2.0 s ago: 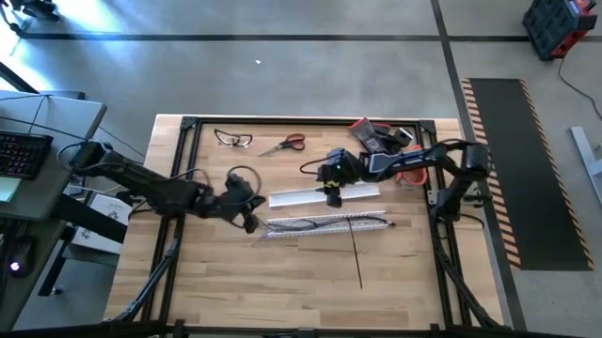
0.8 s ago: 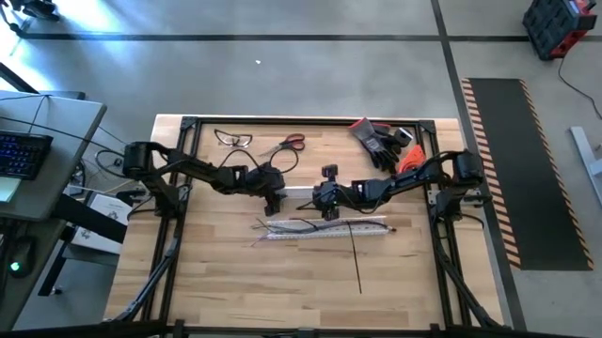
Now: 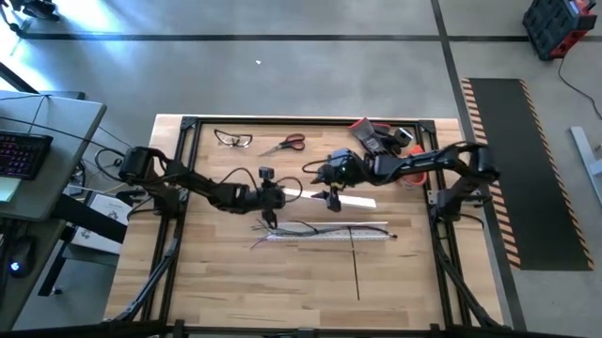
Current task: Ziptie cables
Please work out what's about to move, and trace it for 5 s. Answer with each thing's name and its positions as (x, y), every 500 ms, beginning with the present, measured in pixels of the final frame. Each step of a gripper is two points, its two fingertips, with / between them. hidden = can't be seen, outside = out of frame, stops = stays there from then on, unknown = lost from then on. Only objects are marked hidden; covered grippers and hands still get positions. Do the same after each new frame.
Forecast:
white duct cover: (323, 197) (319, 197) (322, 190) (330, 180) (322, 197) (322, 222) (320, 199) (321, 192) stops
robot's left gripper: (284, 188)/(284, 189) (282, 188)/(282, 189) (280, 186)/(280, 189) (264, 179)/(267, 189) (259, 188)/(259, 188) (266, 210)/(267, 210) (268, 203)/(268, 203) (270, 199)/(270, 199) (270, 201)/(270, 201) (270, 198)/(270, 198) (271, 194)/(271, 194)
robot's right gripper: (311, 196)/(311, 186) (315, 208)/(313, 191) (319, 203)/(319, 194) (333, 190)/(334, 180) (329, 206)/(329, 194) (329, 230)/(328, 218) (323, 206)/(324, 195) (324, 204)/(324, 187) (325, 203)/(326, 184) (329, 204)/(330, 191) (329, 197)/(331, 187)

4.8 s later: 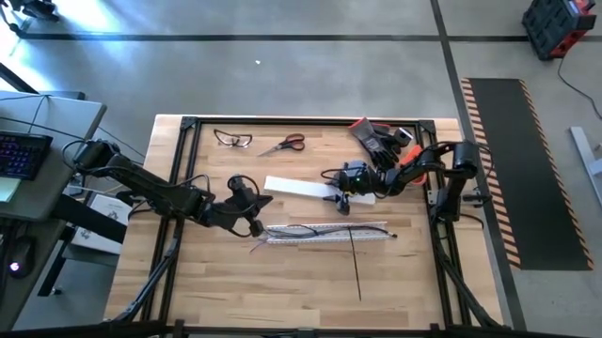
white duct cover: (320, 191) (325, 189) (326, 216) (326, 227) stops
black zip tie: (306, 225) (306, 225) (303, 235) (303, 252) (303, 254) (302, 253) (300, 251) (300, 250) (301, 252) stops
robot's left gripper: (273, 198)/(273, 198) (262, 186)/(262, 186) (258, 192)/(258, 192) (265, 210)/(265, 210) (269, 219)/(269, 219) (268, 221)/(268, 221) (270, 221)/(270, 221) (273, 226)/(273, 226) (274, 230)/(274, 230) (276, 236)/(276, 236) (277, 236)/(277, 236)
robot's right gripper: (328, 199)/(329, 189) (330, 196)/(331, 185) (328, 223)/(326, 211) (330, 233)/(329, 220) (327, 234)/(325, 221) (330, 233)/(329, 221) stops

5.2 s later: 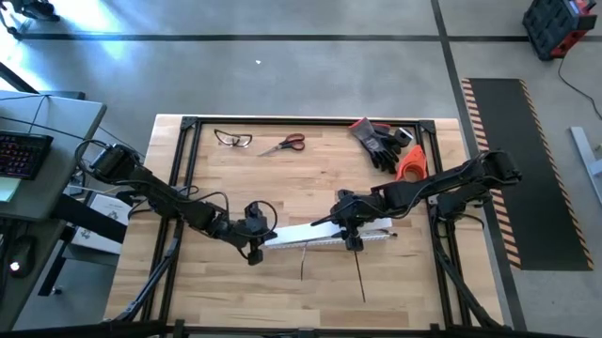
black zip tie: (358, 265) (359, 265) (360, 266) (361, 266) (359, 268) (358, 269) (355, 270) (355, 270) (354, 270) (352, 270) (339, 269)
black zip tie: (304, 256) (303, 256) (306, 259) (310, 266) (306, 272) (305, 272) (303, 271) (303, 271) (301, 270) (298, 269) (287, 260)
robot's left gripper: (277, 236)/(277, 236) (278, 237)/(278, 237) (279, 243)/(279, 243) (278, 243)/(278, 243) (280, 241)/(280, 241) (298, 238)/(298, 238) (299, 248)/(299, 248) (298, 247)/(298, 247) (299, 247)/(299, 247) (297, 246)/(297, 246) (290, 239)/(290, 239)
robot's right gripper: (332, 235)/(330, 223) (333, 237)/(331, 224) (333, 237)/(331, 224) (334, 238)/(332, 226) (336, 244)/(334, 231) (335, 243)/(333, 231) (336, 244)/(334, 232) (341, 236)/(341, 215) (368, 237)/(368, 236) (363, 233)/(363, 233) (353, 235)/(353, 235)

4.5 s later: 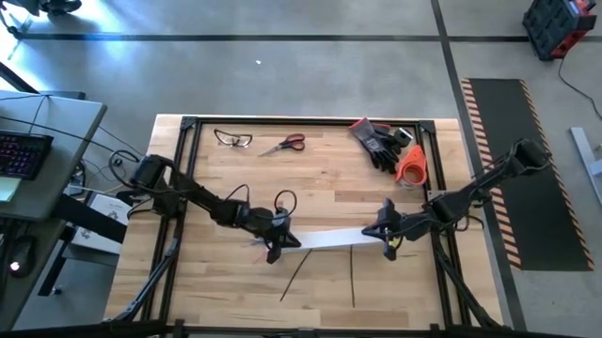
white duct cover: (325, 238) (318, 234) (311, 231) (305, 227) (309, 228) (313, 229) (315, 227) (316, 225) (318, 225) (320, 224) (323, 223)
white slotted cable duct: (325, 240) (318, 237) (311, 233) (305, 230) (308, 231) (312, 232) (315, 230) (316, 228) (318, 228) (320, 227) (323, 225)
cable bundle: (322, 240) (315, 237) (309, 233) (302, 229) (306, 230) (309, 231) (312, 229) (313, 227) (315, 227) (318, 226) (320, 224)
black zip tie: (352, 270) (339, 269) (327, 267) (314, 265) (317, 266) (320, 267) (324, 265) (327, 264) (328, 263) (330, 262) (332, 260)
black zip tie: (298, 269) (287, 260) (276, 251) (264, 242) (267, 242) (271, 242) (273, 241) (276, 239) (277, 239) stops
robot's left gripper: (297, 246)/(297, 246) (290, 239)/(290, 239) (277, 220)/(277, 220) (237, 198)/(237, 198) (253, 211)/(253, 211) (257, 212)/(257, 212) (250, 208)/(250, 208) (263, 209)/(263, 209) (264, 210)/(264, 210) (258, 207)/(258, 207) (263, 208)/(263, 208)
robot's right gripper: (363, 233)/(363, 233) (353, 235)/(353, 235) (371, 225)/(371, 225) (377, 247)/(377, 247) (364, 249)/(364, 249) (365, 250)/(365, 250) (380, 251)/(380, 251) (368, 254)/(368, 254) (370, 253)/(370, 253) (382, 250)/(382, 250) (380, 242)/(380, 242)

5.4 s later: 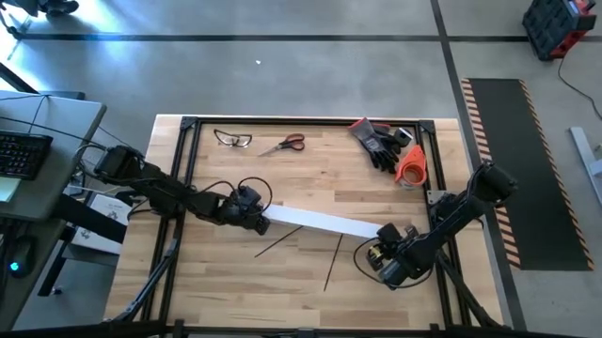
white duct cover: (325, 222) (324, 221) (322, 221) (317, 216) (308, 206) stops
white slotted cable duct: (325, 224) (324, 224) (323, 224) (318, 220) (309, 210) stops
cable bundle: (323, 223) (322, 223) (320, 223) (316, 219) (307, 209) stops
black zip tie: (334, 258) (334, 258) (333, 257) (329, 252) (321, 240) stops
black zip tie: (282, 238) (281, 239) (281, 240) (277, 237) (270, 228) stops
robot's left gripper: (268, 211)/(268, 211) (252, 206)/(252, 206) (262, 209)/(262, 209) (267, 211)/(267, 211) (250, 199)/(250, 199) (237, 190)/(237, 190) (228, 167)/(228, 167) (236, 166)/(236, 166) (240, 177)/(240, 177) (242, 185)/(242, 185) (242, 188)/(242, 188)
robot's right gripper: (377, 240)/(377, 240) (380, 237)/(380, 237) (380, 237)/(380, 237) (380, 236)/(380, 236) (369, 221)/(369, 221) (370, 202)/(373, 198) (380, 192)/(382, 186) (387, 184)/(387, 183) (379, 190)/(379, 190) stops

